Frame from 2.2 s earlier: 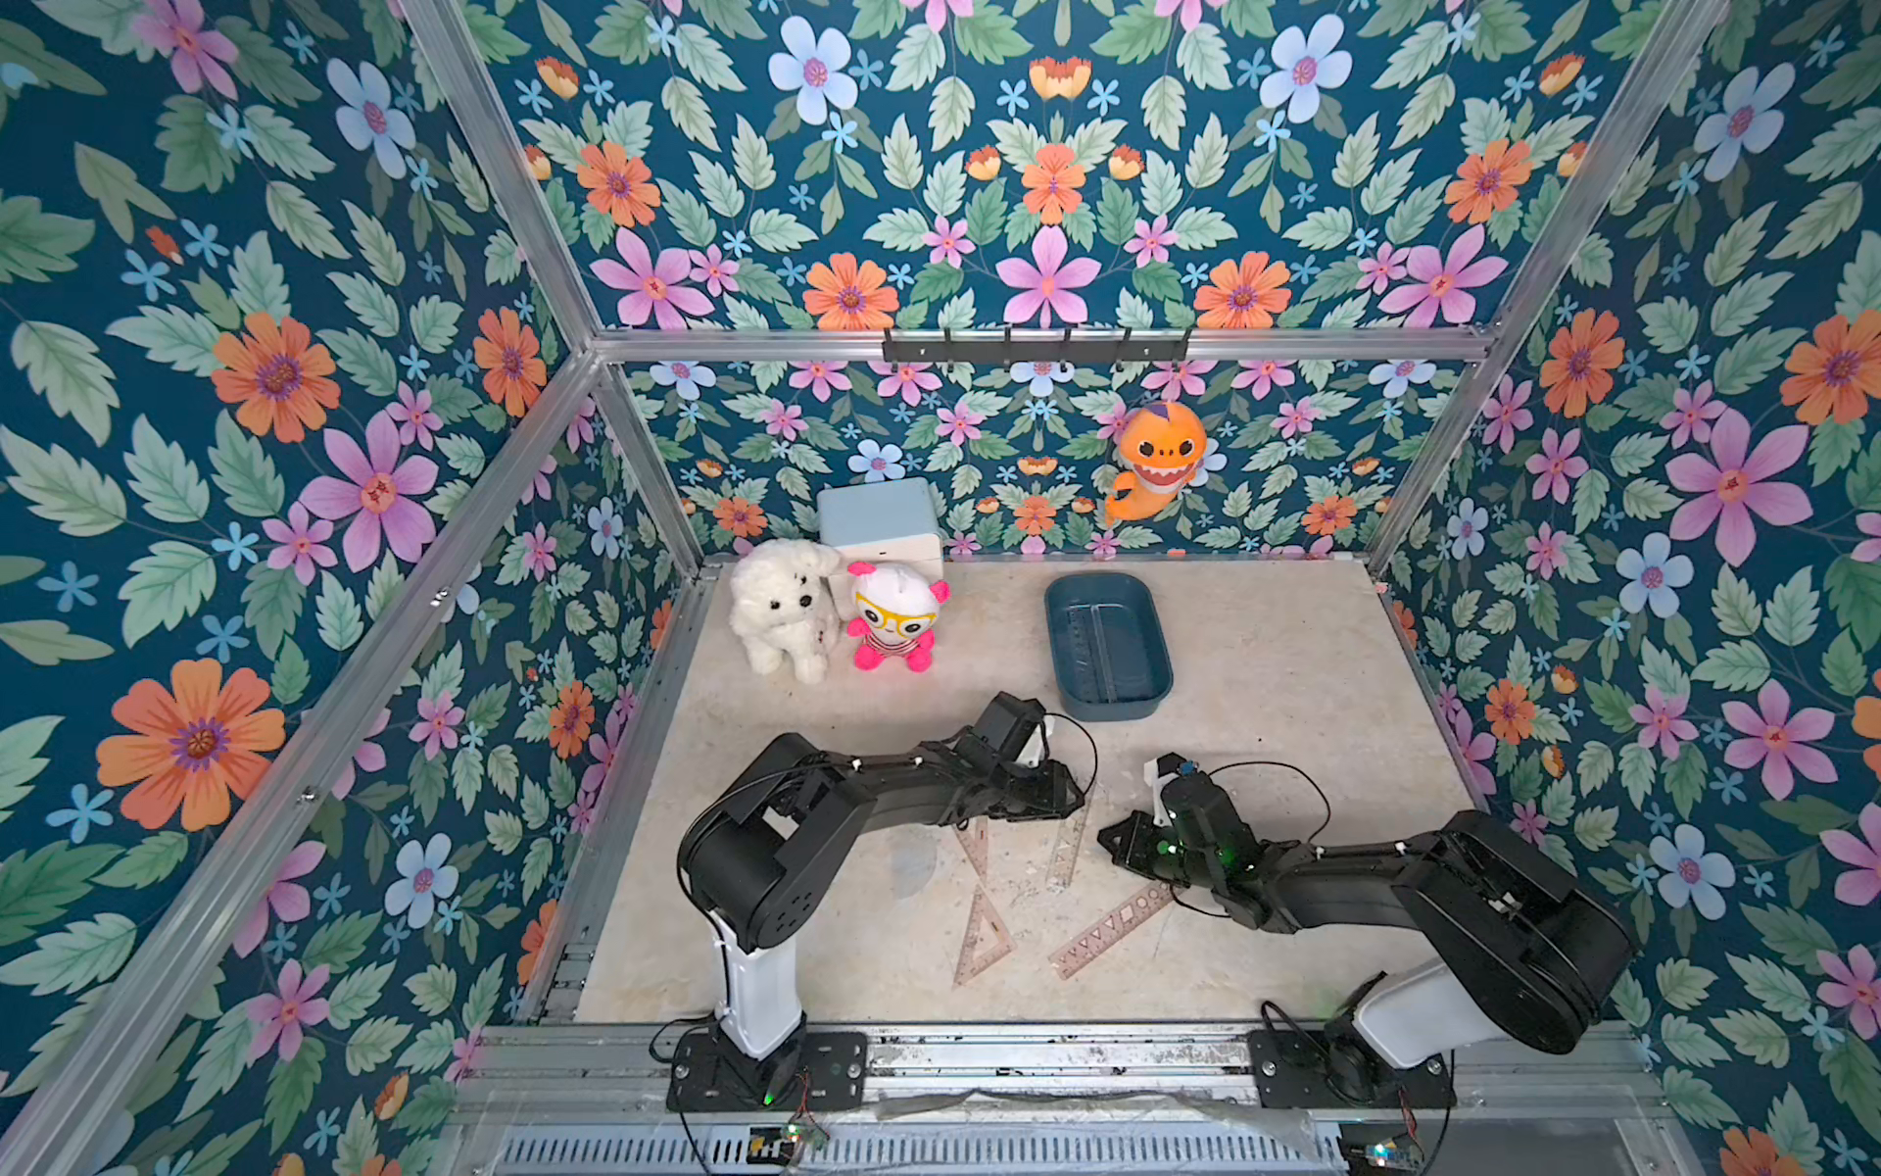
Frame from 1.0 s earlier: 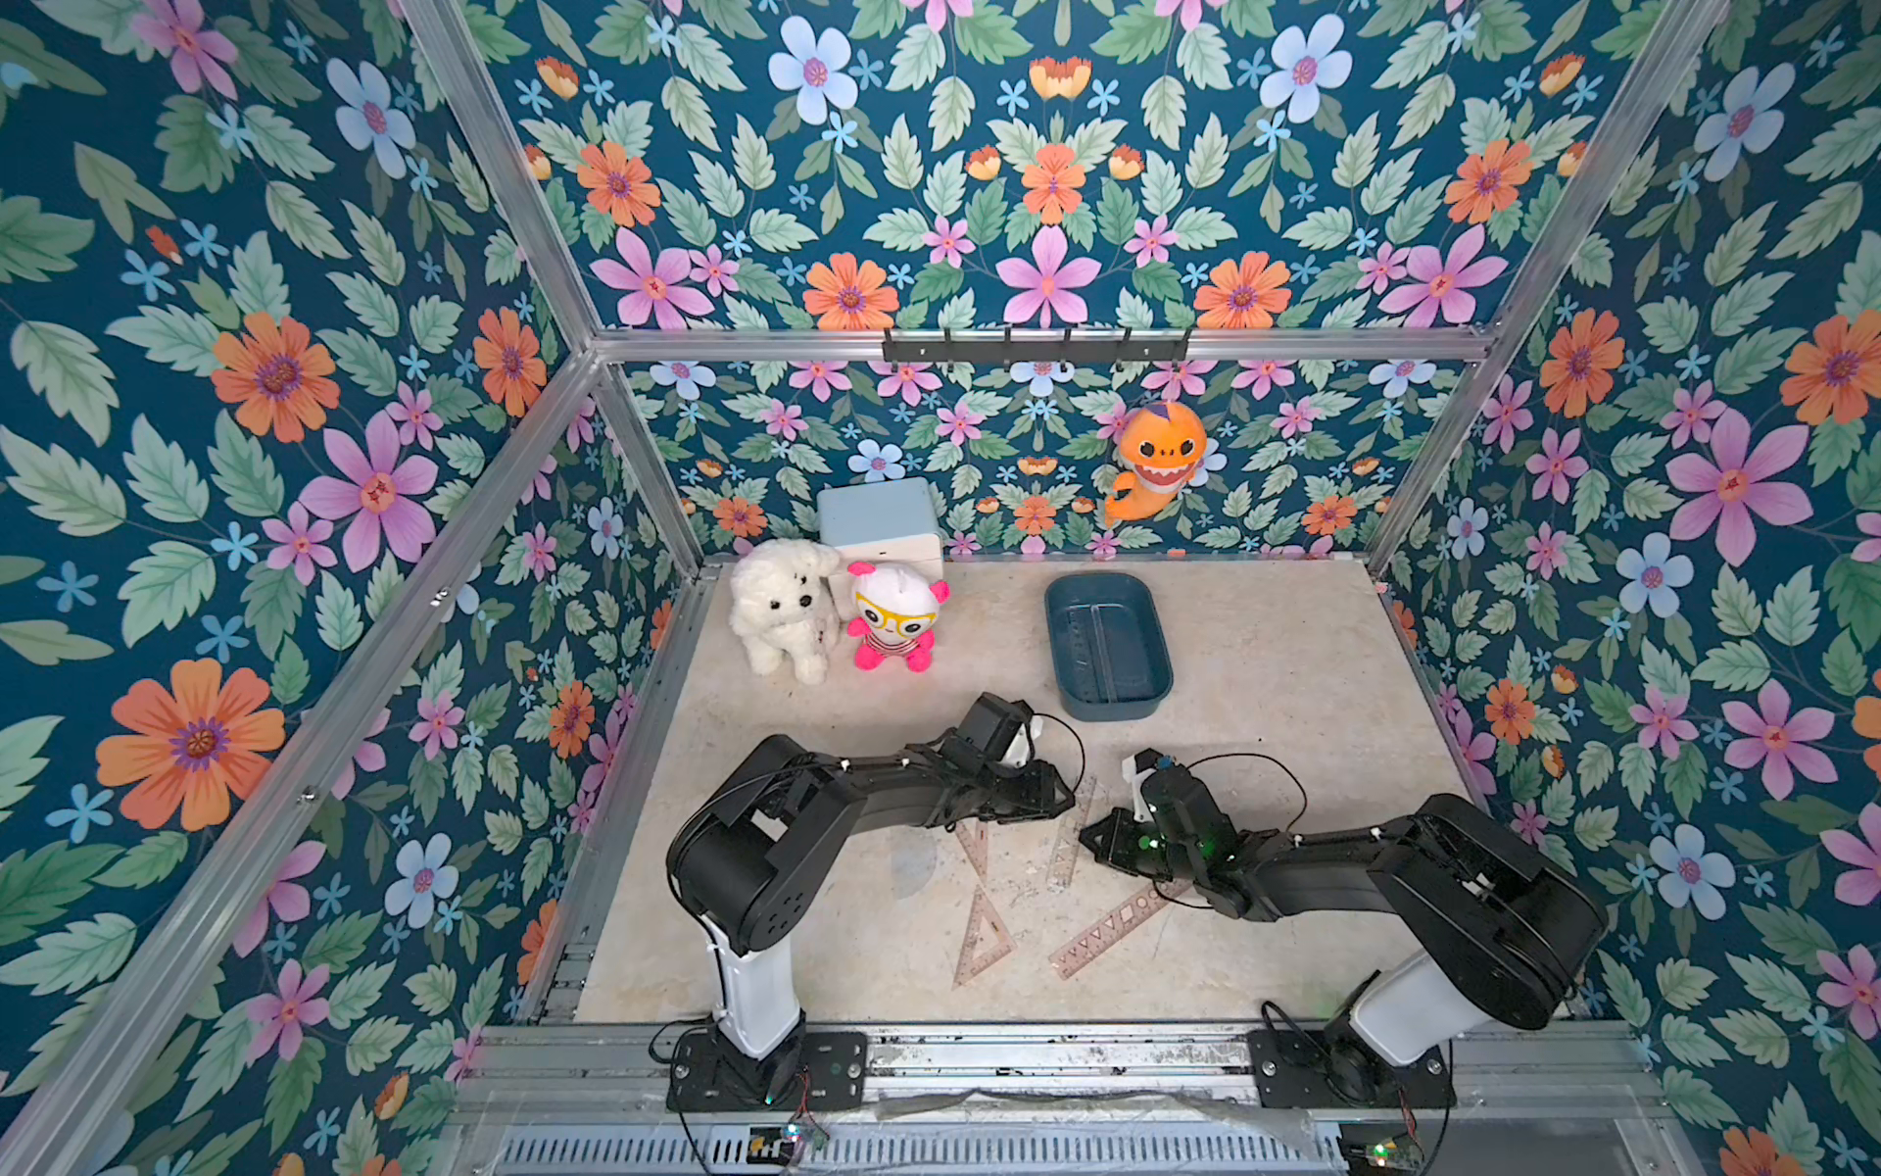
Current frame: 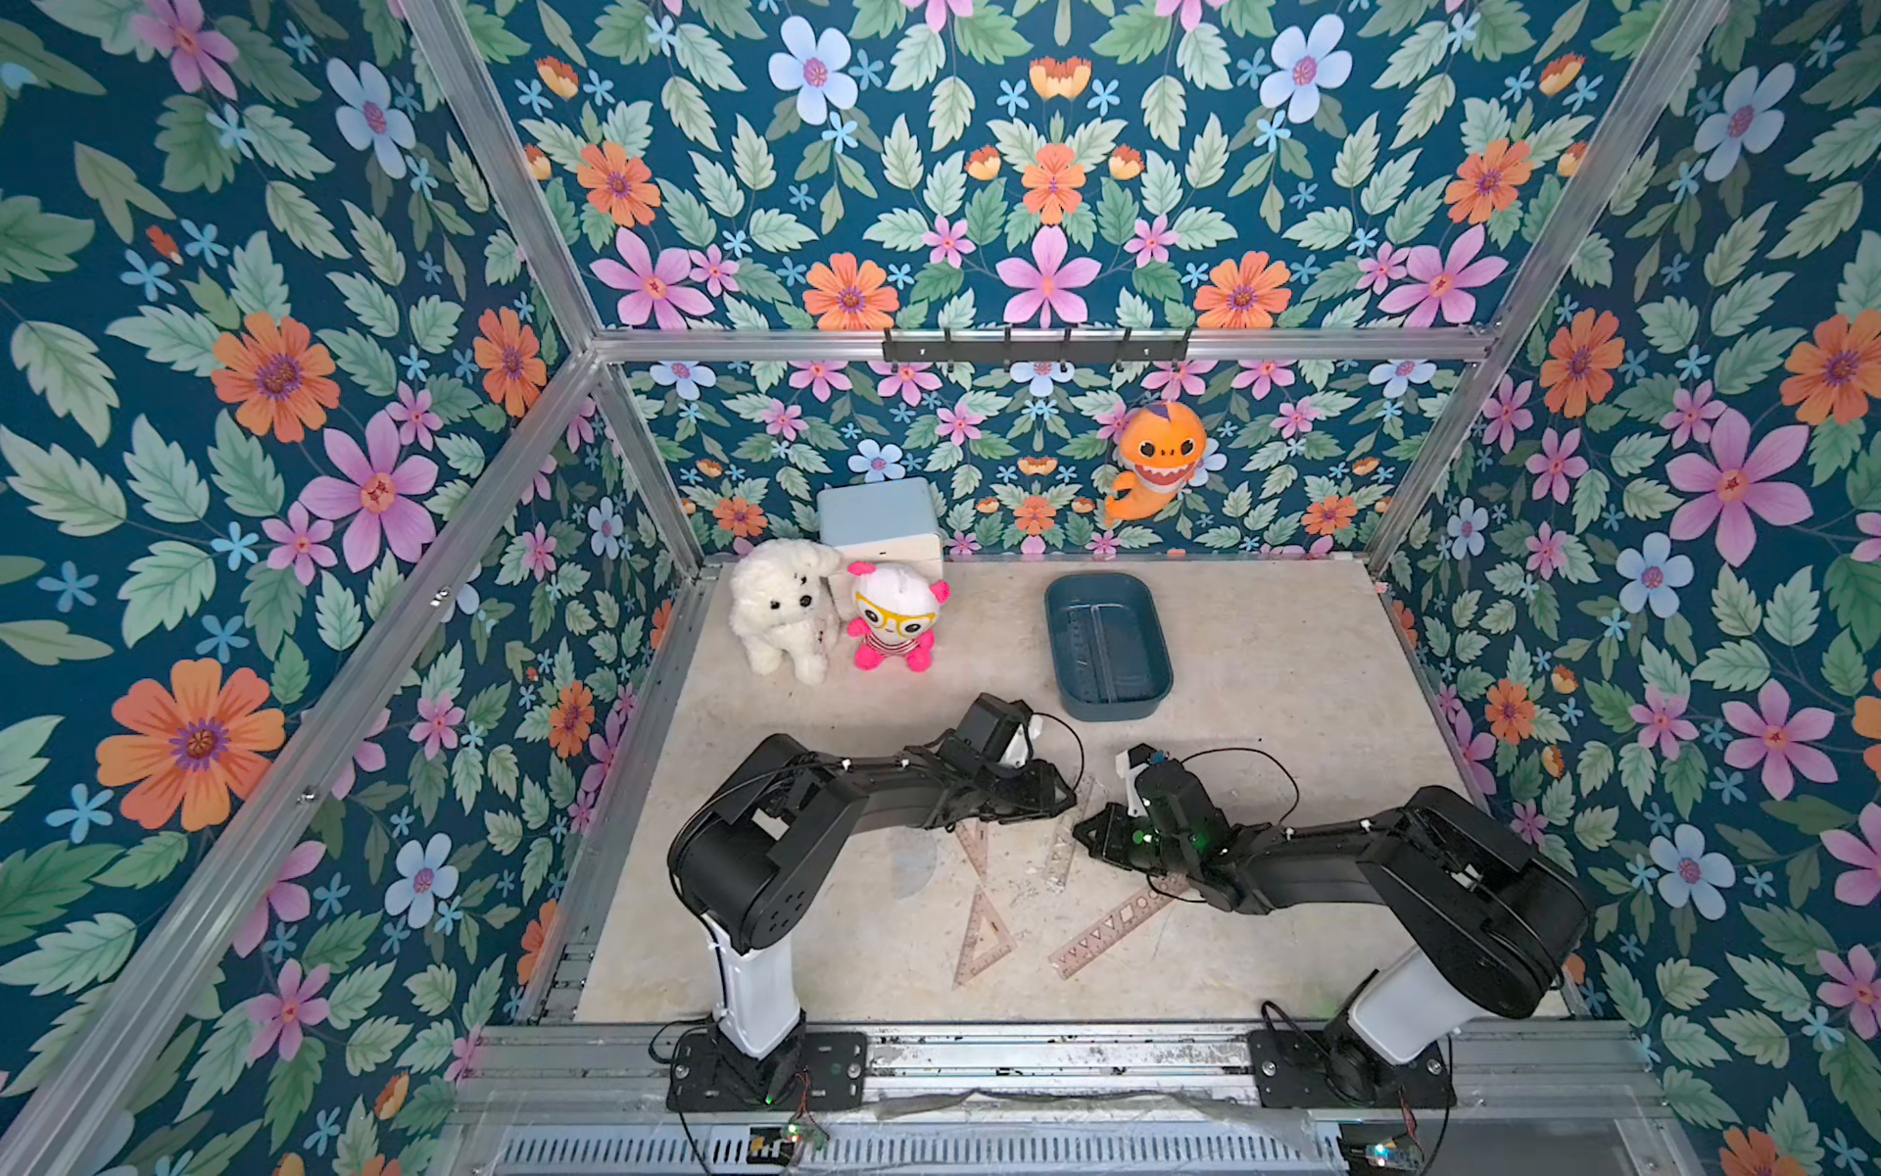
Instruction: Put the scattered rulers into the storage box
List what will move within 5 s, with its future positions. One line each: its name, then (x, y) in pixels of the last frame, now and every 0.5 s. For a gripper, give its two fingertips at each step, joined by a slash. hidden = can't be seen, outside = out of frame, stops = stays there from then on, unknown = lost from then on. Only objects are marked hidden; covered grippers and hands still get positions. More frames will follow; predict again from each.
clear straight ruler: (1064, 829) (1062, 828) (1057, 823) (1055, 820) (1056, 806) (1060, 737) (1067, 705) (1073, 697) (1082, 675) (1093, 644) (1092, 641)
robot's left gripper: (1043, 812)/(1069, 808) (1044, 812)/(1069, 809) (1044, 814)/(1069, 811) (1052, 818)/(1070, 816) (1056, 825)/(1057, 825) (1056, 748)/(1057, 747) (1078, 675)/(1079, 674) (1074, 675)/(1075, 674) (1069, 670)/(1074, 665) (1031, 652)/(1048, 641) (1015, 660)/(1033, 650)
robot's right gripper: (1076, 833)/(1077, 834) (1073, 833)/(1074, 833) (1068, 830)/(1069, 830) (1068, 828)/(1069, 829) (1073, 831)/(1074, 831) (1096, 785)/(1105, 791) (1089, 714)/(1094, 733) (1075, 709)/(1075, 719) (1071, 707)/(1071, 708) (1100, 650)/(1101, 652) (1091, 669)/(1092, 670)

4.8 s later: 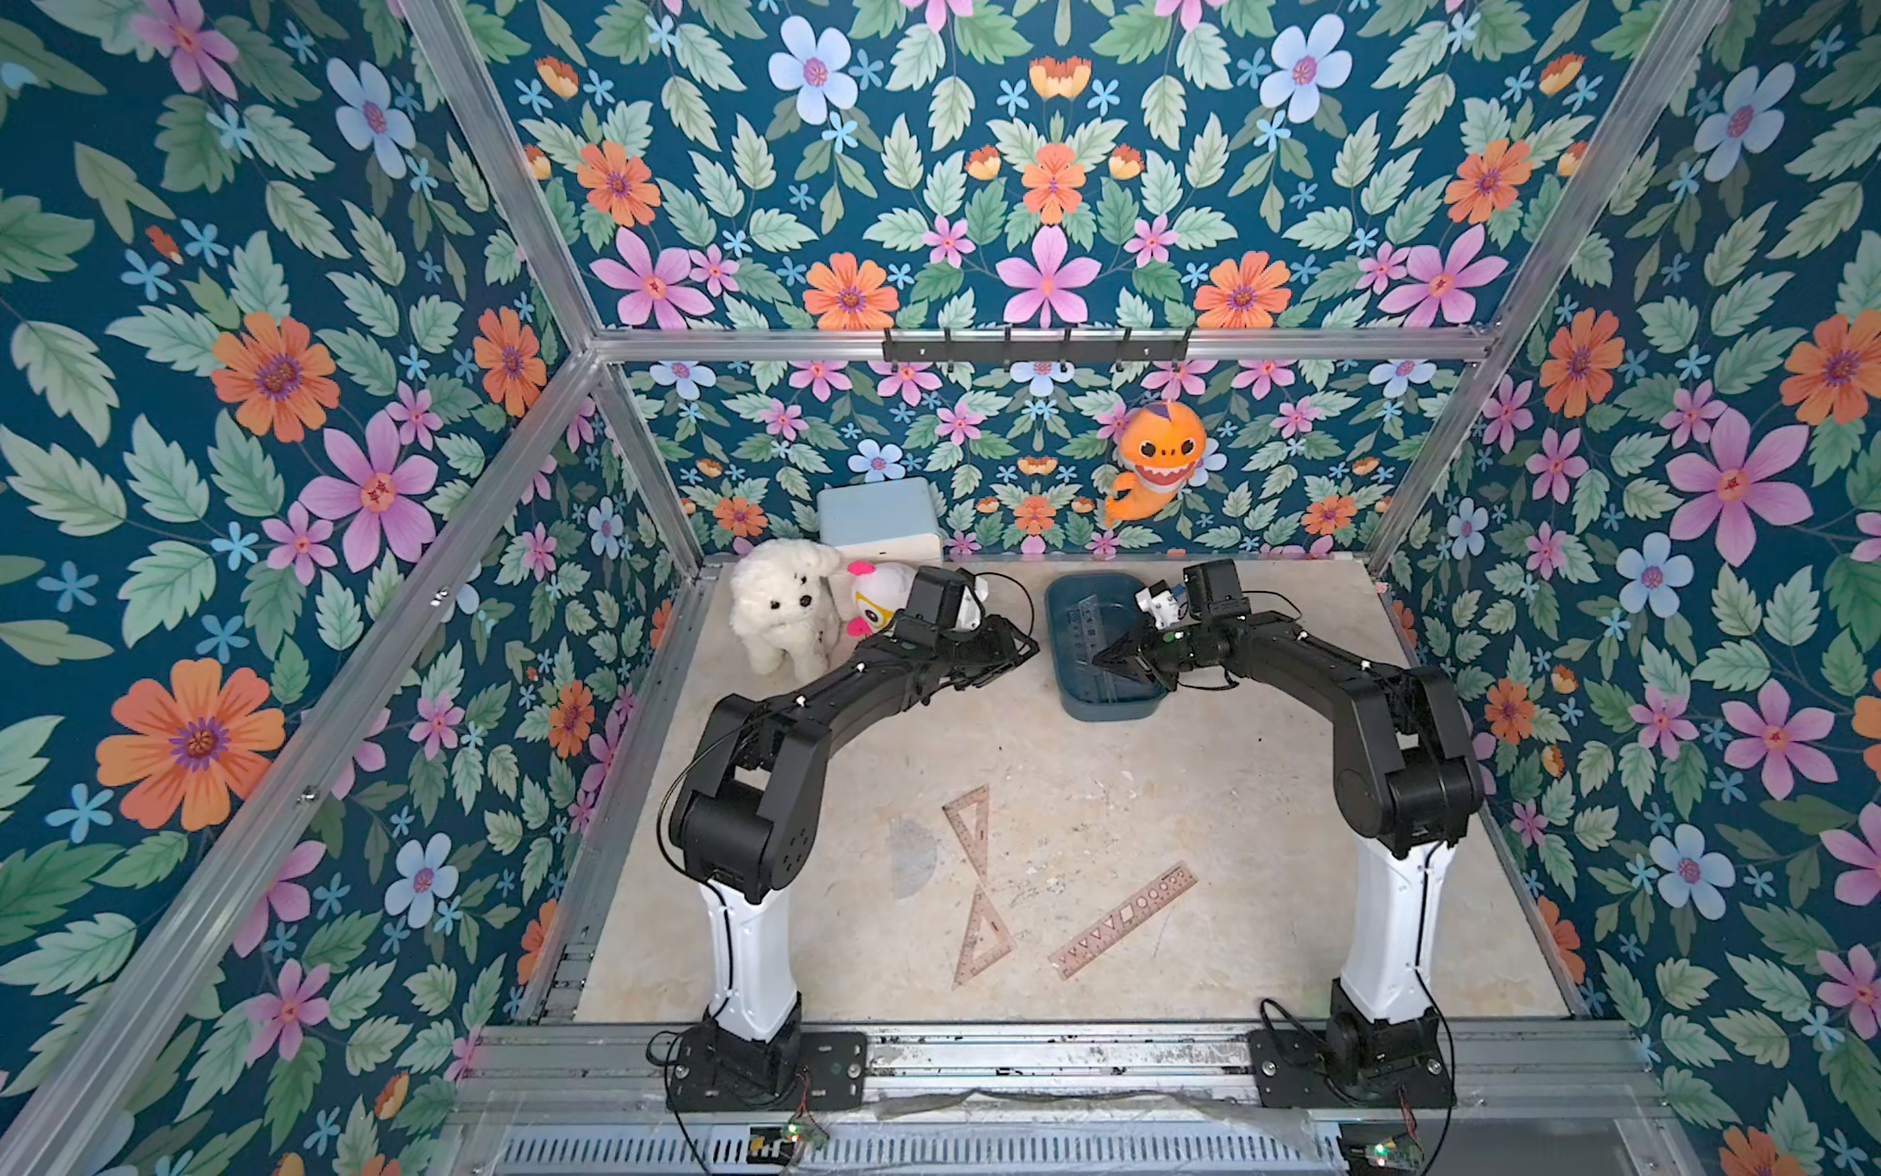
pink stencil ruler: (1123, 920) (1123, 920) (1123, 920) (1123, 920) (1123, 920) (1123, 920) (1122, 920) (1114, 912) (1095, 891) (1085, 880) (1085, 879)
robot's left gripper: (1019, 655)/(1036, 645) (1013, 659)/(1030, 650) (1011, 661)/(1028, 652) (1012, 660)/(1029, 650) (1011, 659)/(1028, 650) (1049, 770)/(1076, 769) (1045, 883)/(1075, 890) (1052, 904)/(1078, 909) (1065, 909)/(1088, 911) (1051, 889)/(1069, 889) (1046, 866)/(1063, 864)
robot's right gripper: (1096, 659)/(1097, 660) (1081, 674)/(1082, 676) (1079, 666)/(1089, 674) (1081, 661)/(1097, 673) (1083, 657)/(1106, 668) (1110, 807)/(1138, 809) (1125, 922)/(1152, 927) (1122, 913)/(1144, 919) (1095, 862)/(1112, 868) stops

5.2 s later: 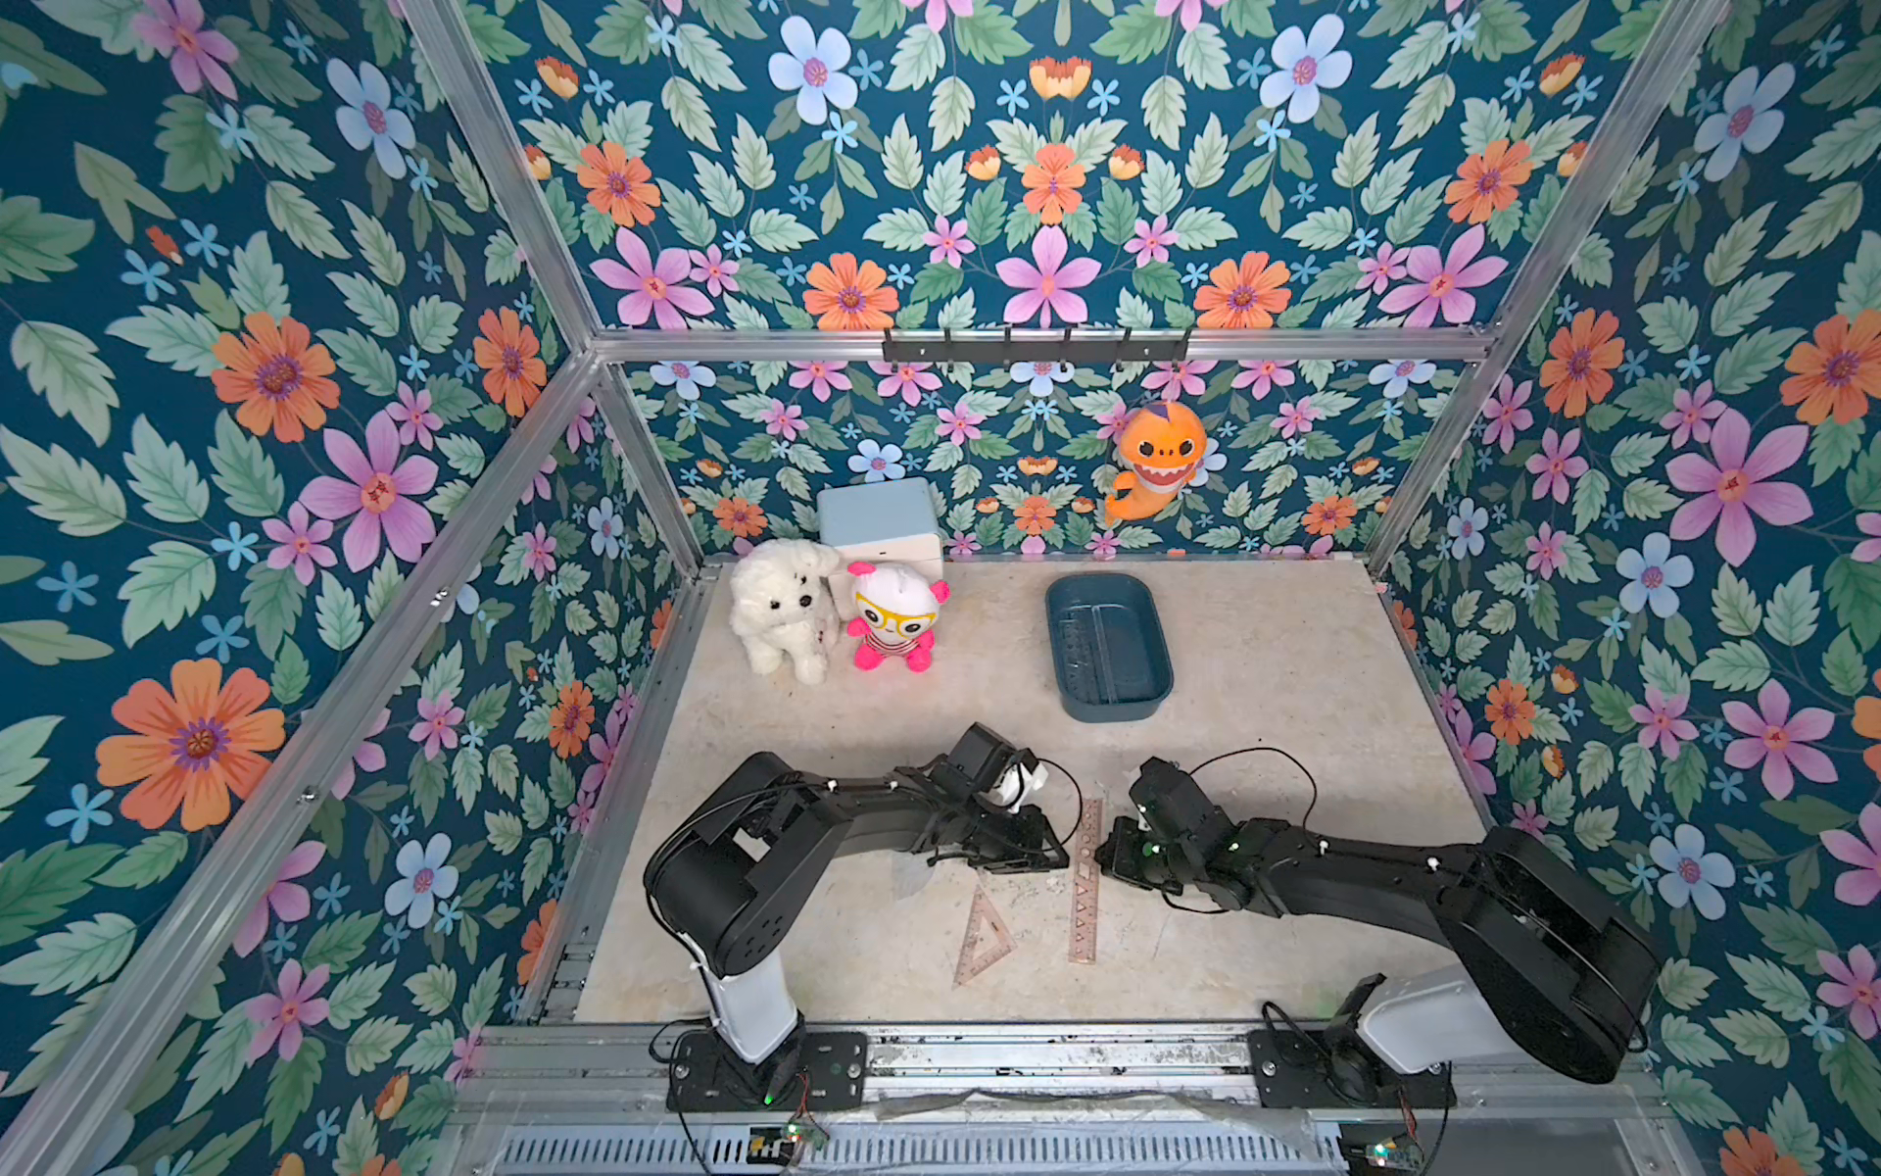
pink stencil ruler: (1085, 879) (1082, 876) (1079, 874) (1082, 879) (1076, 856) (1076, 797) (1089, 762) (1104, 709) (1104, 664) (1093, 638) (1082, 641)
robot's left gripper: (1047, 865)/(1065, 863) (1056, 864)/(1074, 862) (1070, 867)/(1084, 866) (1076, 868)/(1077, 868) (1075, 843)/(1077, 843) (1075, 783)/(1076, 782) (1092, 741)/(1093, 741) (1090, 732)/(1099, 729) (1034, 681)/(1066, 674) (1012, 678)/(1044, 669) (1005, 680)/(1036, 671)
robot's right gripper: (1097, 859)/(1098, 859) (1092, 861)/(1093, 862) (1087, 858)/(1088, 858) (1095, 860)/(1097, 860) (1114, 826)/(1132, 833) (1088, 828)/(1114, 844) (1082, 812)/(1094, 822) (1095, 800)/(1096, 801) (1123, 690)/(1125, 691) (1096, 668)/(1098, 669) (1083, 675)/(1089, 679)

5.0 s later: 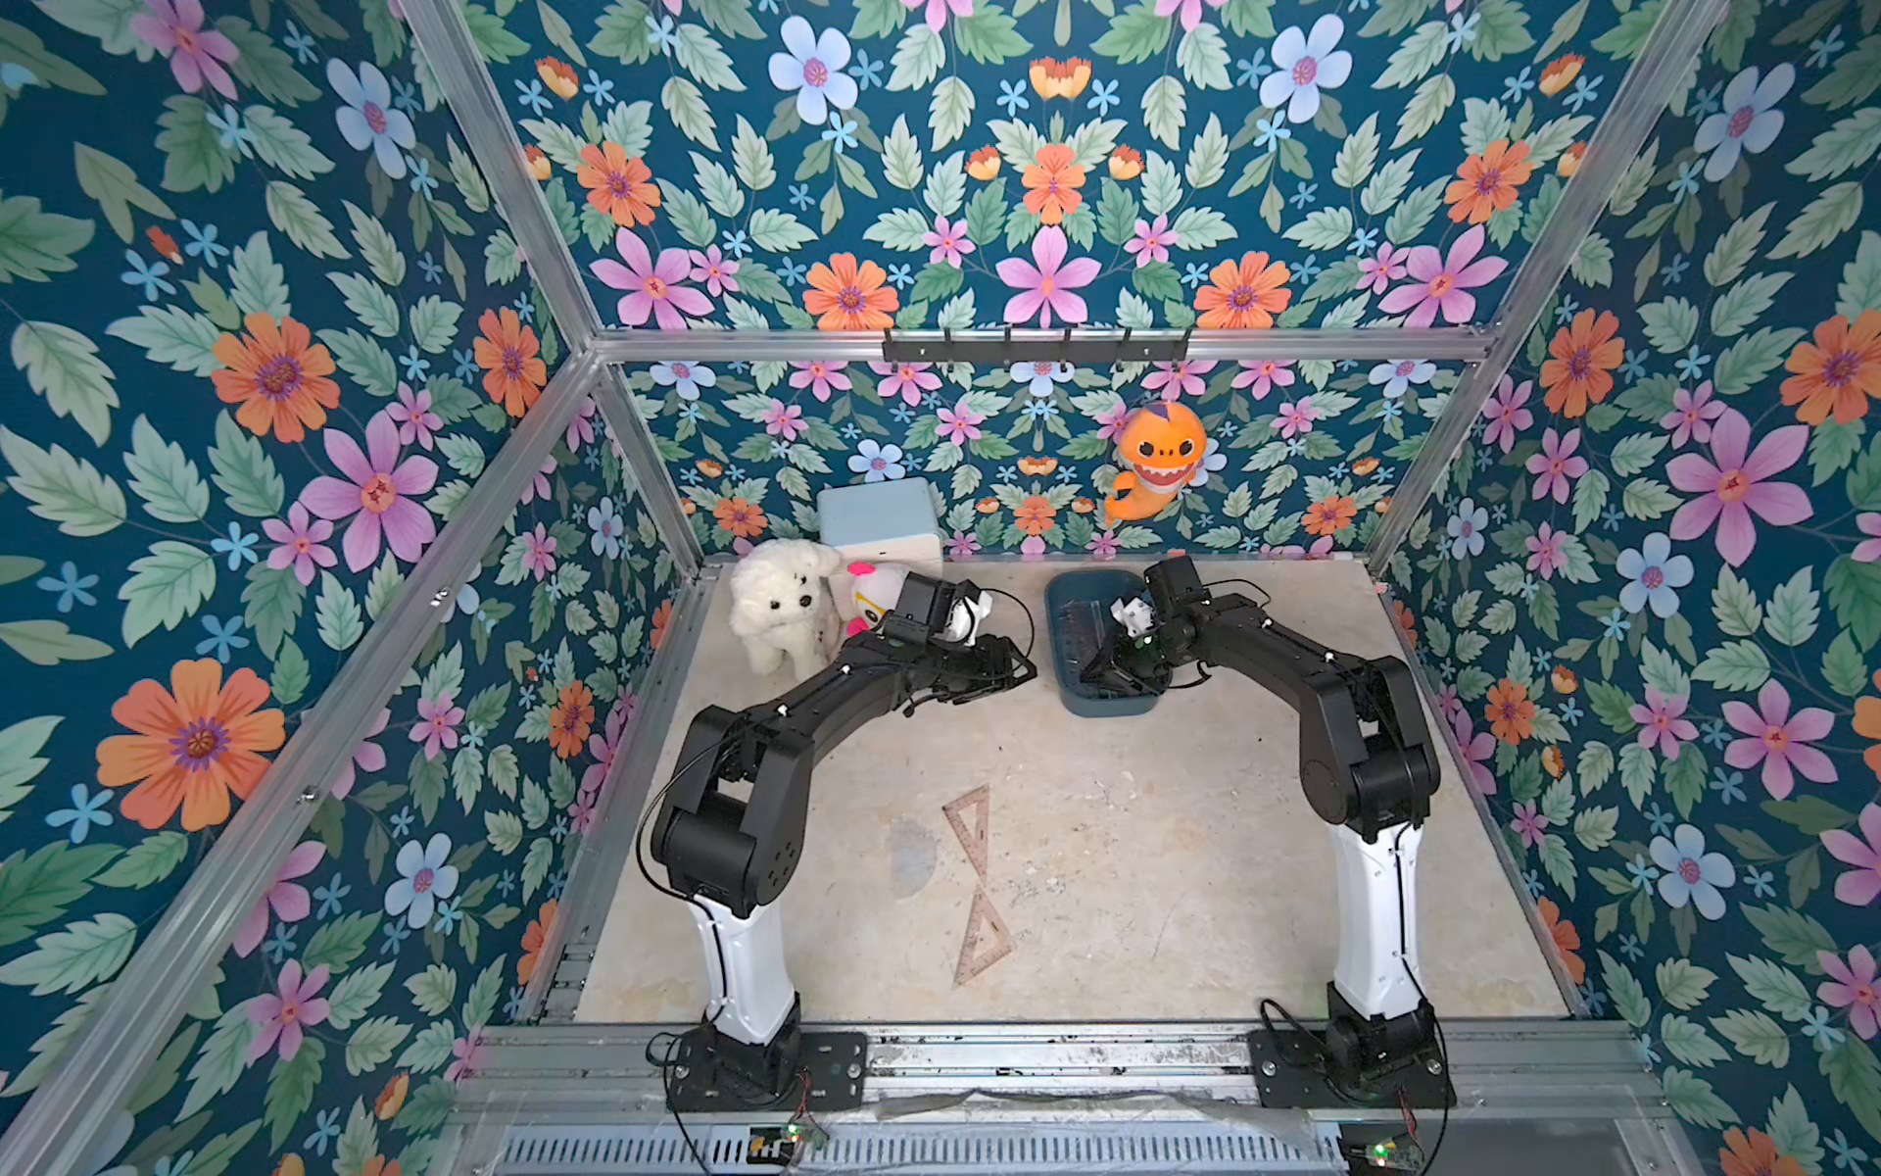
pink triangle ruler: (970, 823) (970, 823) (970, 823) (973, 824) (988, 826) (993, 816) (1005, 816) (1026, 817) (1046, 817) stops
robot's left gripper: (1005, 680)/(1036, 671) (1005, 673)/(1036, 664) (991, 684)/(1024, 675) (947, 826)/(989, 813) (981, 832)/(1020, 823) (961, 787)/(1001, 778) (966, 798)/(1004, 790) (1009, 822)/(1047, 819) (1034, 803)/(1062, 801) (1035, 792)/(1062, 790) (1033, 819)/(1059, 818)
robot's right gripper: (1083, 675)/(1089, 679) (1080, 662)/(1100, 672) (1082, 663)/(1103, 670) (1013, 822)/(1036, 820) (1025, 820)/(1047, 821) (1045, 816)/(1065, 819) (1032, 813)/(1051, 816) (1044, 819)/(1064, 822) (1084, 832)/(1093, 835) stops

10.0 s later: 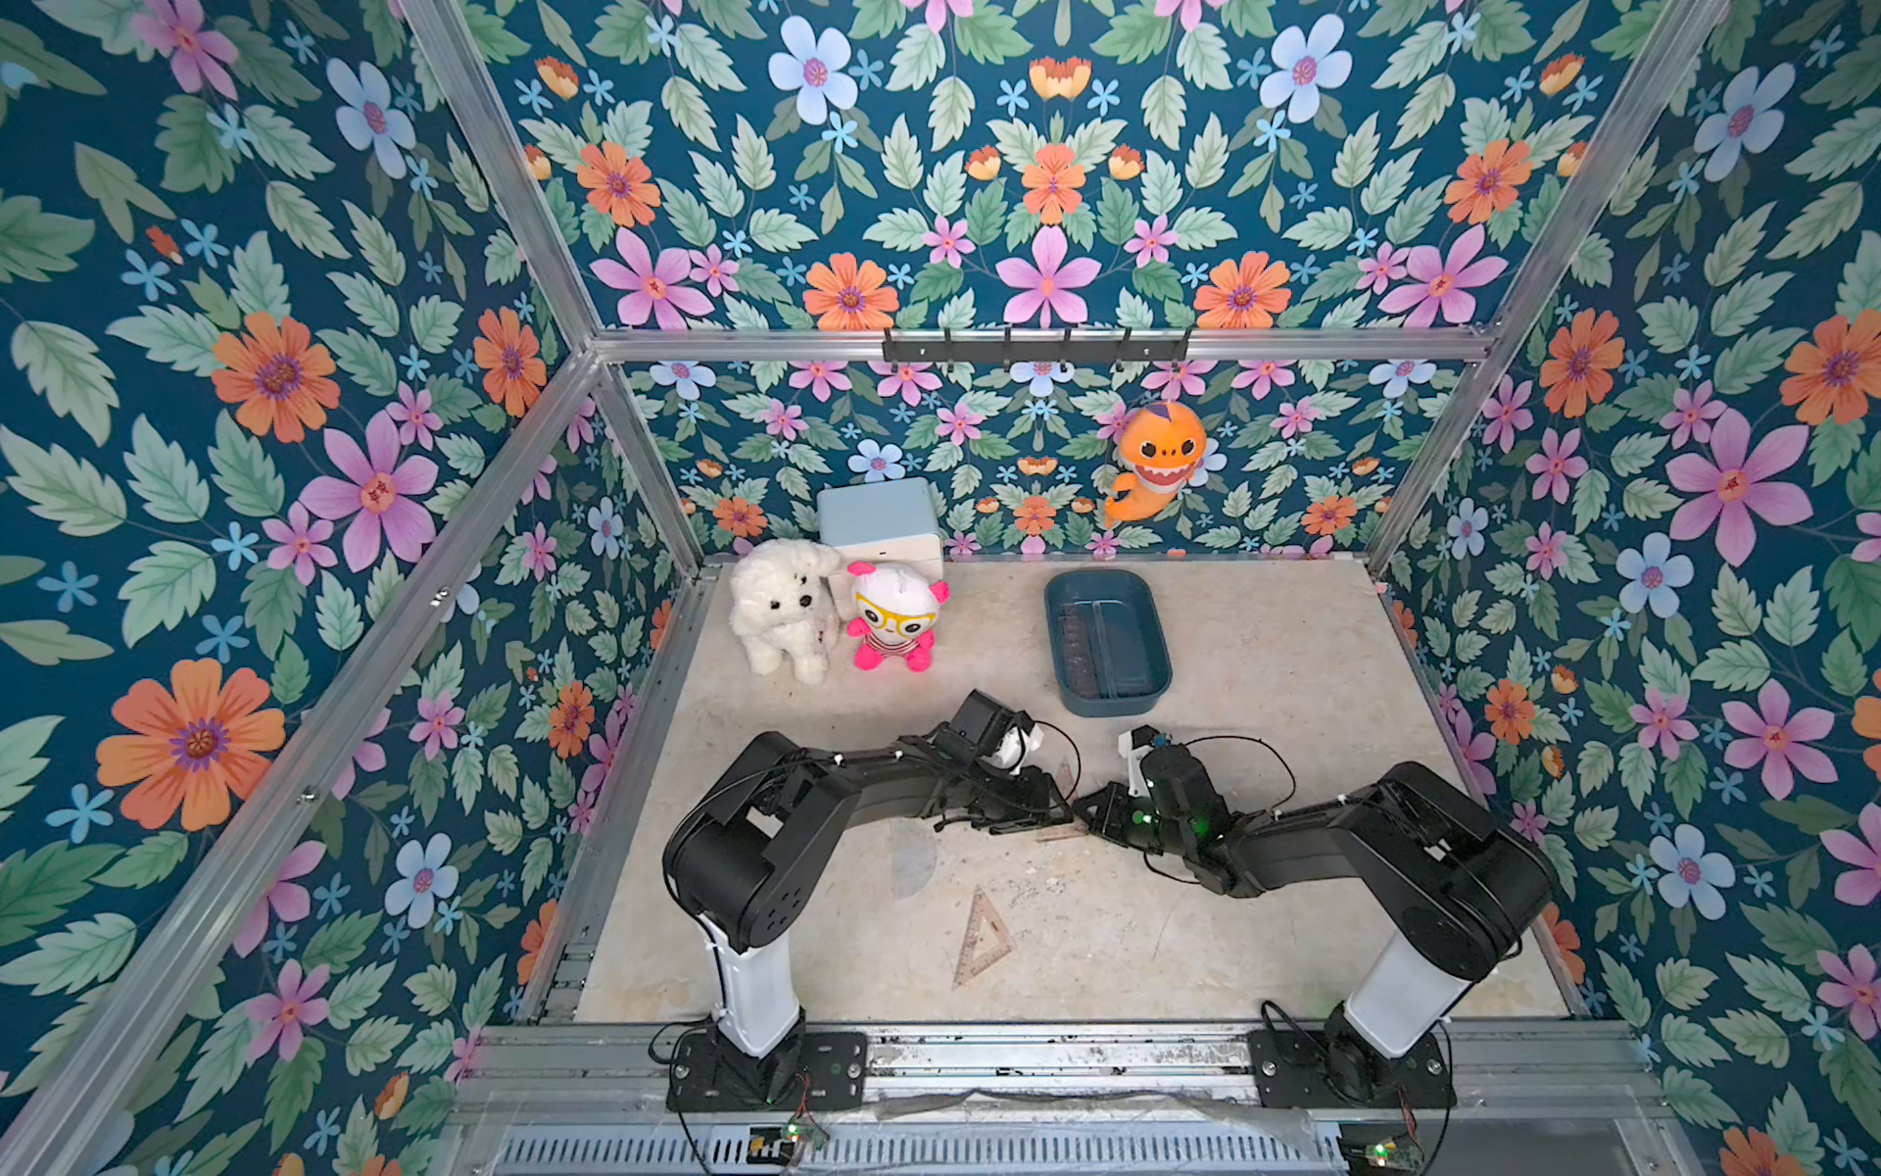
pink triangle ruler: (1058, 826) (1061, 829) (1065, 814) (1069, 800) (1084, 751) (1093, 732) (1098, 710) (1106, 659) stops
robot's left gripper: (1043, 824)/(1071, 820) (1050, 823)/(1076, 817) (1059, 817)/(1076, 813) (1070, 800)/(1071, 800) (1091, 727)/(1093, 726) (1104, 715)/(1105, 715) (1104, 714)/(1105, 713) (1049, 660)/(1073, 653) (1015, 675)/(1044, 669) (1005, 676)/(1032, 670) (999, 674)/(1026, 667)
robot's right gripper: (1078, 813)/(1079, 813) (1079, 816)/(1080, 816) (1082, 817)/(1083, 818) (1094, 809)/(1097, 810) (1126, 760)/(1140, 773) (1108, 737)/(1112, 746) (1106, 730)/(1106, 731) (1131, 655)/(1131, 656) (1111, 645)/(1112, 645) (1092, 663)/(1094, 664) (1092, 639)/(1109, 644)

